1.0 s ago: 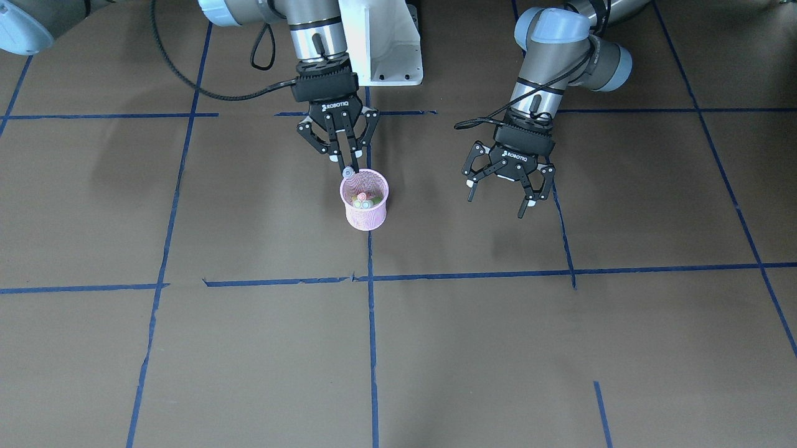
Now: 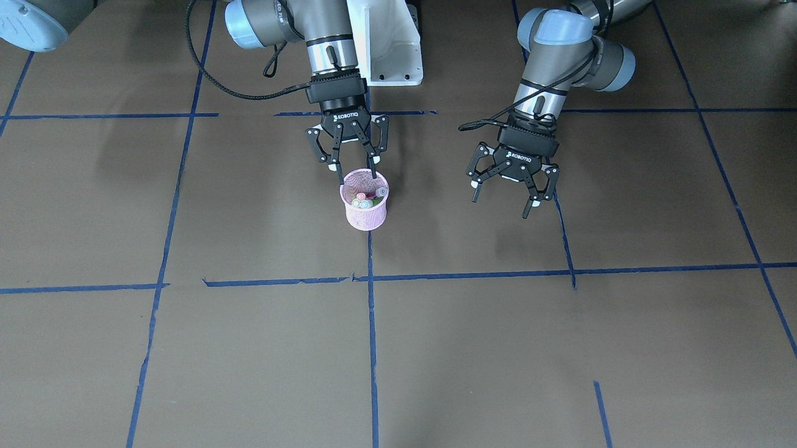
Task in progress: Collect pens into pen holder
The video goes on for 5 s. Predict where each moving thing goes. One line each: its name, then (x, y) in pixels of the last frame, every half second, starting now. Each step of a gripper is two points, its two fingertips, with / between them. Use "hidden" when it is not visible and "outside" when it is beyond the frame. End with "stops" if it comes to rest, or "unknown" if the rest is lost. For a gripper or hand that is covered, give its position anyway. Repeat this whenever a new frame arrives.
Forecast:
robot's left gripper: (523, 217)/(478, 203) (568, 224)/(522, 212) (674, 218)/(626, 207) outside/(757, 175) outside outside outside outside outside outside outside
robot's right gripper: (373, 177)/(343, 183) (343, 172)/(294, 183) (214, 207)/(160, 217) (18, 214)/outside outside outside outside outside outside outside outside

